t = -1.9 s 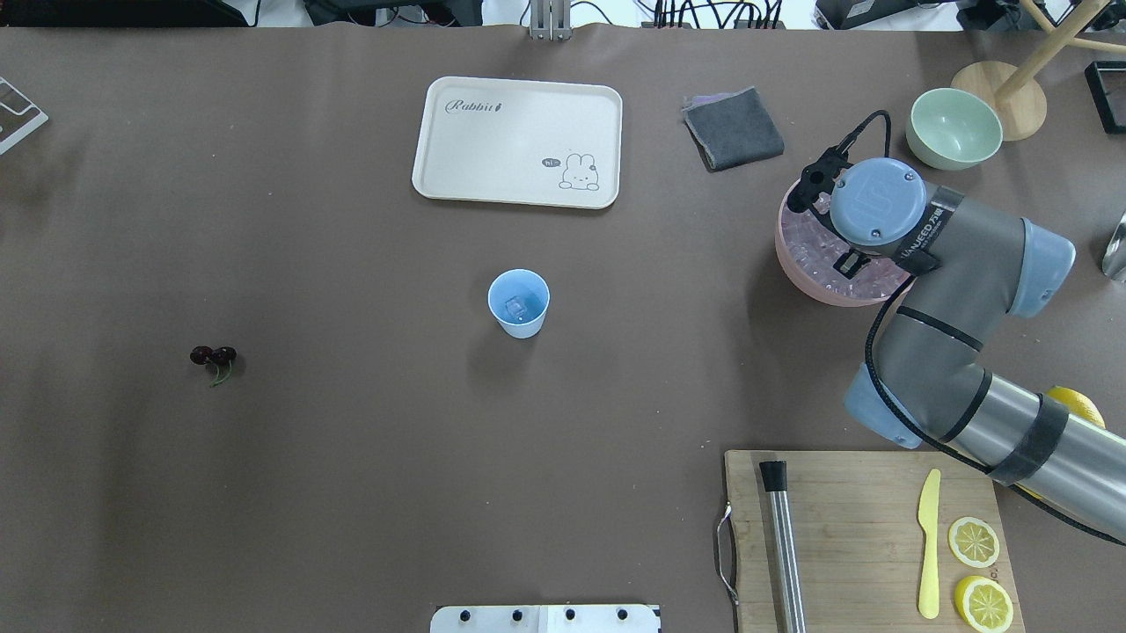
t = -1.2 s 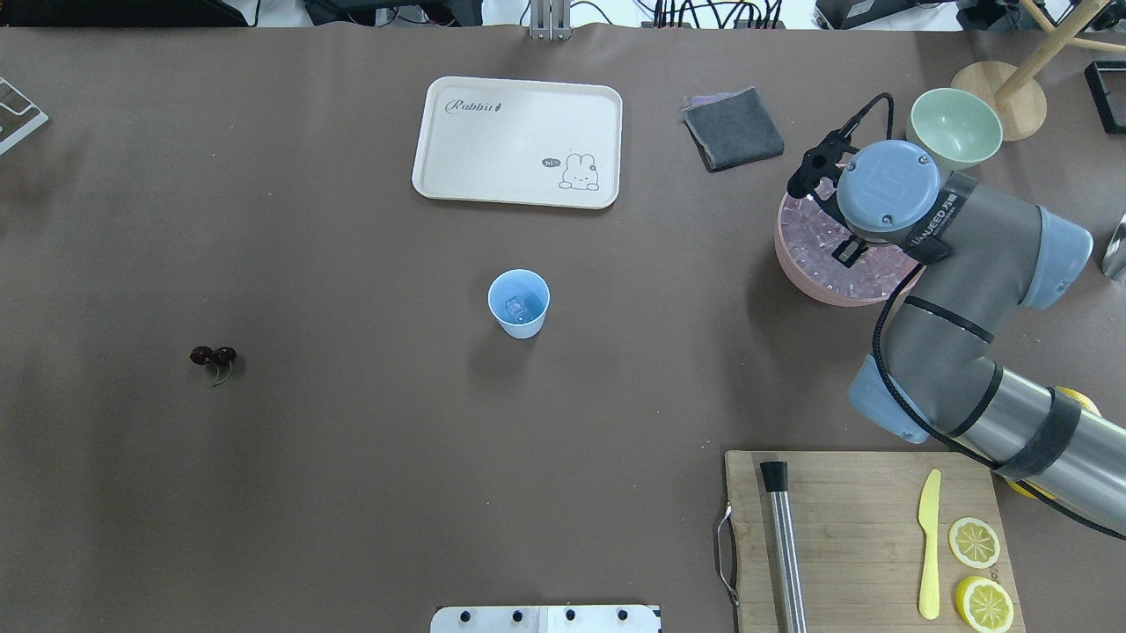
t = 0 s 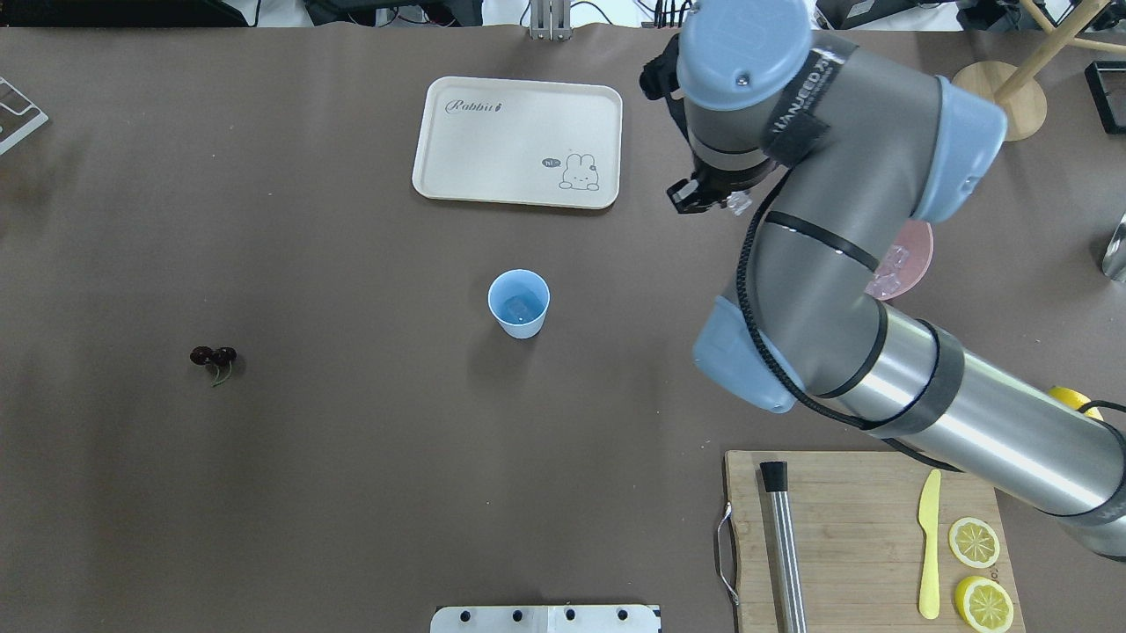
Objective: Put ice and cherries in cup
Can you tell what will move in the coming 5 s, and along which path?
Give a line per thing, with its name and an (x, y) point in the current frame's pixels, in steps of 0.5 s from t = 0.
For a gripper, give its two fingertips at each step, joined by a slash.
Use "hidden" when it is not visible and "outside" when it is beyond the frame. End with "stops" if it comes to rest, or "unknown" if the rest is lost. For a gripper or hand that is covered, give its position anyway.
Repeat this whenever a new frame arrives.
clear ice cube: (739, 202) (603, 234) (522, 249) (520, 276) (521, 299) (520, 308) stops
left gripper: outside outside outside outside outside outside outside (76, 214)/(78, 202) (187, 255)/(192, 242) (232, 300)/(238, 286) (239, 327)/(246, 312)
right gripper: (728, 204)/(748, 195) (592, 233)/(614, 229) (512, 247)/(533, 245) (509, 274)/(530, 272) (509, 296)/(531, 294) (510, 290)/(535, 288) (516, 251)/(541, 249) (669, 95)/(691, 86) outside outside outside

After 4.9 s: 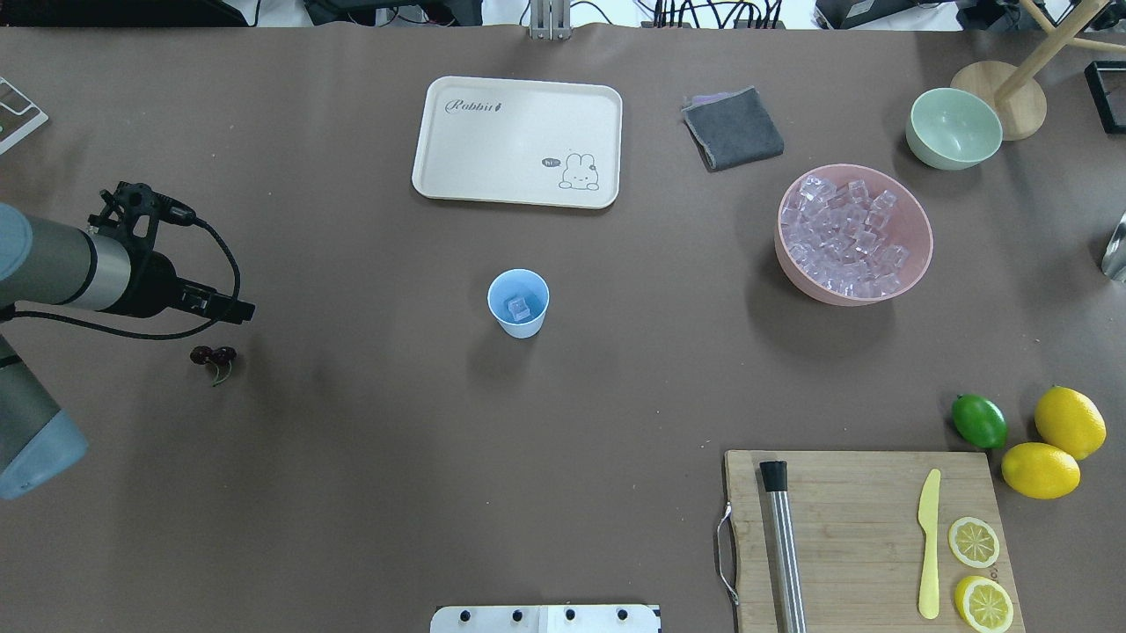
pair of dark cherries: (213, 359) (213, 359) (213, 359) (214, 359) (222, 359) (248, 353) (324, 325) (462, 270) (497, 283) (523, 301) (523, 305)
left gripper: (243, 322)/(250, 308) (223, 345)/(232, 331) (207, 362)/(218, 347) (203, 363)/(213, 348) (209, 360)/(217, 347) (233, 350)/(243, 338) (308, 317)/(319, 305) (445, 256)/(457, 247) (482, 272)/(494, 263) (510, 294)/(523, 285) (508, 284)/(527, 274)

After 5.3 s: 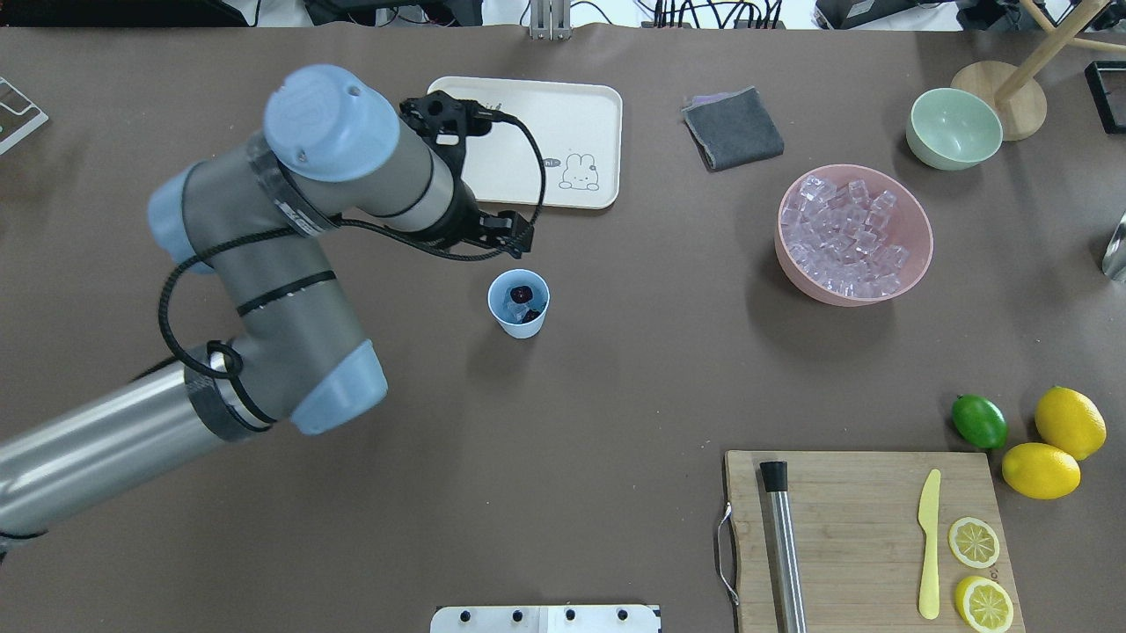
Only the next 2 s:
left gripper: (503, 255)/(524, 248) (288, 182)/(299, 174) (51, 165)/(62, 153) outside outside

